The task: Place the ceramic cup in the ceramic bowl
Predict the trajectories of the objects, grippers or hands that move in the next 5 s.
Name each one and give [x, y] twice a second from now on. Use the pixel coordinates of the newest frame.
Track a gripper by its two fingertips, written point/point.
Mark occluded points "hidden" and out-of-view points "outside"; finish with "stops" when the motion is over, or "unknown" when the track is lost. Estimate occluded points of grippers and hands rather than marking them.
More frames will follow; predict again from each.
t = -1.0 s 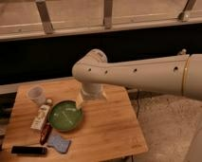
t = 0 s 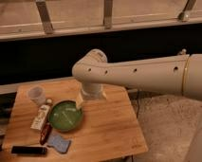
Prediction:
robot gripper: [78, 109]/[107, 101] [78, 109]/[107, 101] [78, 109]/[107, 101] [71, 99]/[96, 91] [55, 91]/[79, 78] [49, 88]/[72, 74] [45, 86]/[66, 73] [40, 84]/[63, 72] [35, 87]/[59, 76] [34, 89]/[57, 79] [34, 90]/[56, 80]

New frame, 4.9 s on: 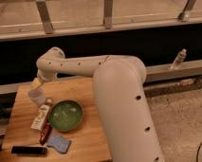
white ceramic cup: [37, 95] [37, 95] [37, 96] [37, 96] [37, 93] [47, 88] [59, 88] [62, 97] [65, 107] [68, 111] [64, 109]
robot gripper: [33, 89]/[56, 79] [34, 93]/[55, 83] [37, 96]/[52, 89] [40, 94]/[43, 93] [41, 91]/[44, 90] [51, 86]/[54, 85] [64, 87]/[67, 86] [67, 95]/[70, 94] [70, 104]/[73, 103] [74, 108]/[77, 107] [70, 107]/[73, 106]

